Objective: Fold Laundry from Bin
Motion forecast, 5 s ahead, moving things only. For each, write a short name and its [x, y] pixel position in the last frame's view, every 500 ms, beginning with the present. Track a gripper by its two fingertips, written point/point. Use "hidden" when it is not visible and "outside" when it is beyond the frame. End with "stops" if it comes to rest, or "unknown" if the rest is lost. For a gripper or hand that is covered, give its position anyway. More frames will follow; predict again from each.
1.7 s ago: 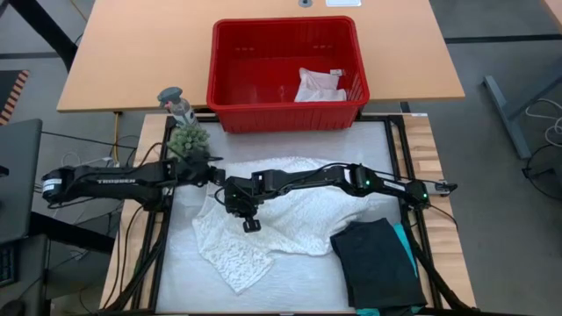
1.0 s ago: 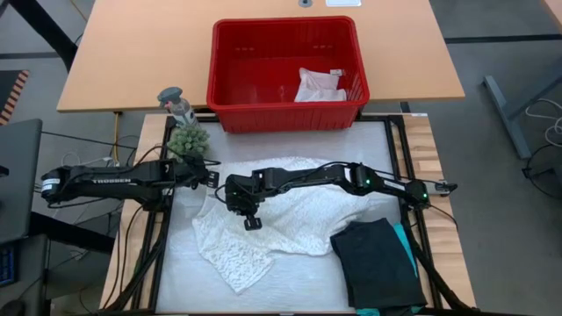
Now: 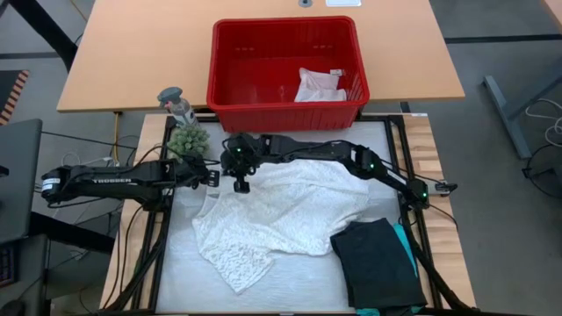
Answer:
robot's left gripper: [211, 173]/[211, 173] [212, 175]/[212, 175] [214, 175]/[214, 175] [214, 176]/[214, 176] [221, 177]/[221, 177] [218, 169]/[218, 169] [223, 176]/[223, 176] [223, 184]/[223, 184] stops
robot's right gripper: [222, 175]/[222, 175] [226, 169]/[226, 168] [221, 175]/[221, 175] [221, 170]/[221, 168] [219, 166]/[220, 163] [220, 169]/[221, 162] [221, 170]/[222, 163] [223, 166]/[224, 159] [239, 157]/[239, 151] [249, 195]/[246, 190] [251, 197]/[248, 188]

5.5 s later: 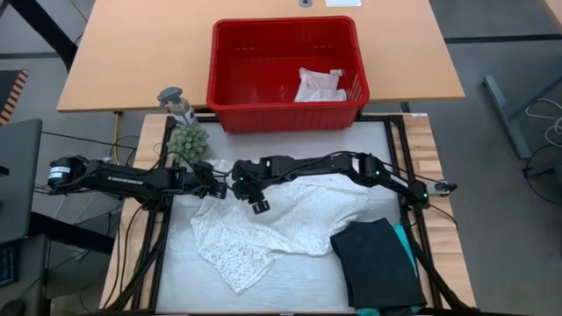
robot's right gripper: [244, 198]/[240, 189] [247, 198]/[244, 188] [246, 192]/[245, 190] [247, 185]/[247, 185] [249, 172]/[249, 171] [253, 165]/[254, 163] [256, 164]/[257, 161] [257, 157]/[260, 150] [240, 172]/[240, 166] [235, 166]/[235, 165] [238, 170]/[238, 169]

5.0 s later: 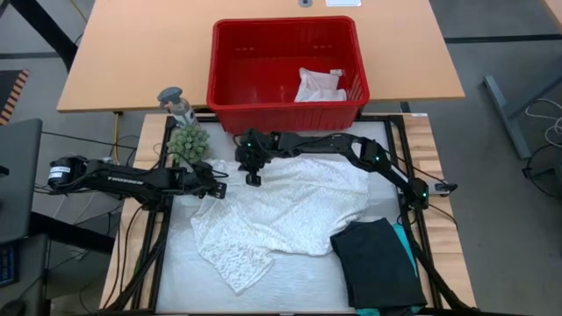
robot's left gripper: [220, 185]/[220, 185] [220, 185]/[220, 185] [220, 185]/[220, 185] [220, 185]/[220, 185] [220, 185]/[220, 185] [225, 173]/[225, 173] [218, 165]/[218, 165] [211, 174]/[211, 174] [222, 169]/[222, 169] [232, 199]/[231, 200] [229, 217]/[229, 217]
robot's right gripper: [238, 170]/[238, 169] [241, 168]/[241, 167] [237, 162]/[237, 162] [238, 170]/[238, 170] [240, 161]/[240, 161] [238, 158]/[238, 157] [239, 148]/[239, 147] [249, 156]/[250, 155] [309, 171]/[309, 170] [333, 219]/[330, 212] [367, 224]/[367, 212]

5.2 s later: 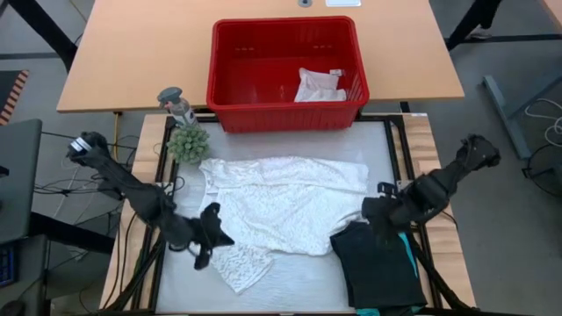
white lace shirt: [274, 215] [274, 215] [274, 215] [274, 215] [275, 212] [279, 206] [282, 201] [283, 198] stops
robot's left gripper: [234, 243]/[234, 243] [224, 262]/[222, 266] [230, 270]/[223, 281] [233, 269]/[226, 279] [232, 275]/[231, 276] [227, 222]/[227, 222] [230, 185]/[230, 185] [224, 172]/[224, 172] stops
robot's right gripper: [371, 230]/[371, 217] [360, 240]/[359, 225] [356, 241]/[356, 227] [354, 240]/[354, 226] [352, 239]/[353, 225] [339, 224]/[340, 211] [331, 232]/[329, 220] [328, 251]/[325, 239] [321, 247]/[320, 235] [323, 251]/[323, 240] [327, 248]/[328, 238]

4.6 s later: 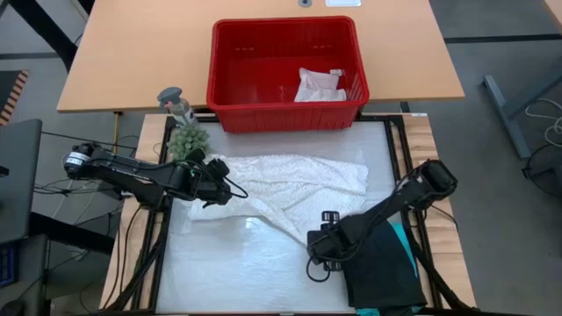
folded black garment: [378, 265] [378, 265] [375, 262] [373, 258] [371, 255] [373, 259] stops
robot's left gripper: [223, 169]/[223, 169] [223, 169]/[223, 169] [223, 169]/[223, 169] [223, 171]/[223, 171] [222, 171]/[222, 171] [221, 172]/[221, 172] [223, 169]/[223, 169] [222, 156]/[222, 156] [219, 163]/[219, 163] [222, 162]/[222, 162] [223, 163]/[225, 169]
robot's right gripper: [324, 249]/[323, 237] [327, 246]/[327, 238] [328, 242]/[328, 241] [327, 226]/[327, 225] [332, 211]/[332, 211] [338, 233]/[339, 233] [324, 216]/[324, 216] [334, 201]/[334, 201] [341, 181]/[341, 181] [339, 180]/[339, 178] [330, 170]/[331, 167]

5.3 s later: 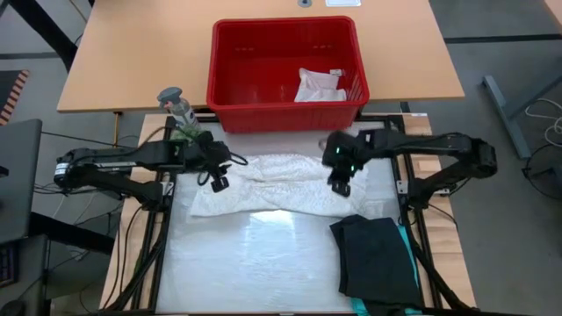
robot's left gripper: [229, 157]/[232, 164] [225, 190]/[226, 198] [228, 205]/[228, 213] [232, 209]/[232, 218] [233, 215]/[233, 223] [226, 212]/[227, 219] [220, 211]/[222, 217] [227, 216]/[228, 222] [225, 204]/[226, 211] [209, 190]/[211, 197] [206, 187]/[209, 195]
robot's right gripper: [327, 185]/[327, 181] [328, 213]/[328, 209] [331, 216]/[331, 212] [332, 219]/[332, 215] [336, 214]/[336, 209] [342, 211]/[342, 207] [354, 204]/[354, 200] [337, 189]/[338, 185] [285, 181]/[286, 177] [246, 204]/[243, 191] [252, 209]/[245, 198]

